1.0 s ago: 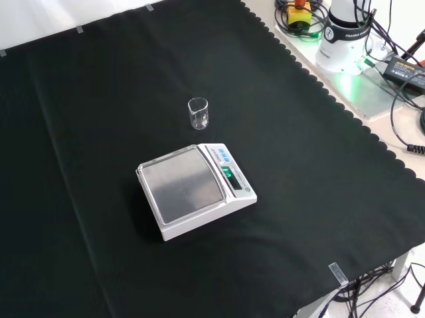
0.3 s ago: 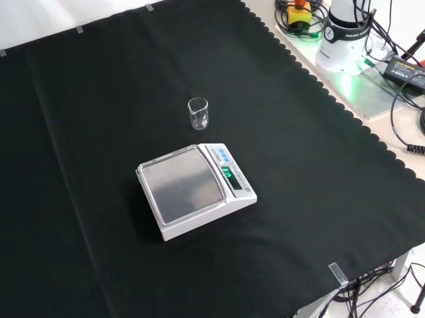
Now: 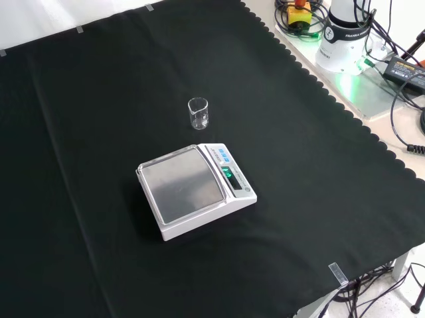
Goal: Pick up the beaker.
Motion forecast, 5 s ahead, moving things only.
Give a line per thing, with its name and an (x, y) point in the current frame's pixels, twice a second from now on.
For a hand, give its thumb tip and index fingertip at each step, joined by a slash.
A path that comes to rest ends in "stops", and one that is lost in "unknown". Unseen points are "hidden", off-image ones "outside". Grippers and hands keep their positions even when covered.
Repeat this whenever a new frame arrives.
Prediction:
white five-fingered robot hand: outside outside (220, 21)/(182, 0) (215, 44)/(175, 26) (210, 67)/(167, 52) (209, 80)/(166, 68) (208, 90)/(167, 80) (210, 99)/(170, 90) (212, 109)/(174, 102) (212, 114)/(175, 109) (213, 116)/(177, 111)

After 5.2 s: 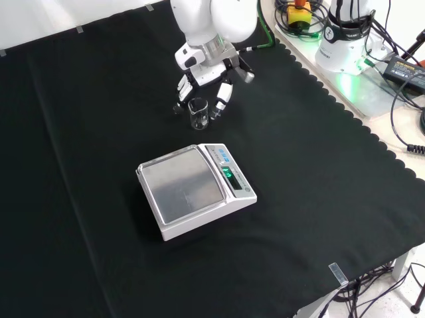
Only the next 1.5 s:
small glass beaker: (199, 113) (202, 114) (198, 104) (193, 94)
white five-fingered robot hand: (213, 117)/(177, 111) (214, 119)/(188, 111) (210, 110)/(184, 101) (206, 101)/(179, 91)

